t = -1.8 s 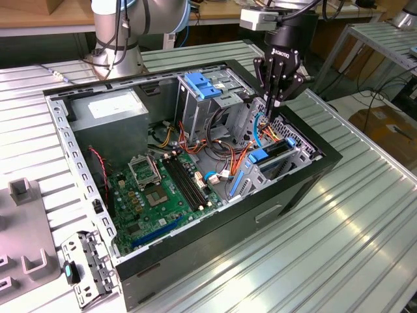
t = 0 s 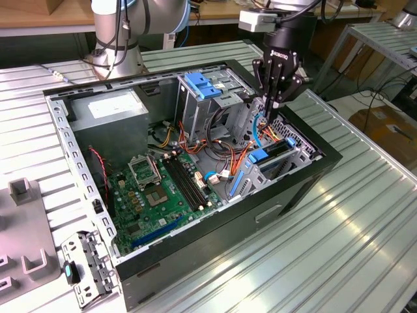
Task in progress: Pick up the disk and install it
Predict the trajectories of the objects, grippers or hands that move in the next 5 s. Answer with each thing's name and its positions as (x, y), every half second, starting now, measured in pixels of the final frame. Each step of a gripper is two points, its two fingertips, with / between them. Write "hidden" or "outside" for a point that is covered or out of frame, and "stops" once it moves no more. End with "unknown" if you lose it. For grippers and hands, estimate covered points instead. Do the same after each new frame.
gripper: (270, 115)/(272, 117) (265, 118)/(267, 119) (258, 120)/(260, 121) (254, 122)/(256, 123) (258, 126)/(260, 128) (263, 126)/(265, 127) (265, 127)/(267, 128) (268, 130)/(270, 132) (271, 133)/(273, 134) stops

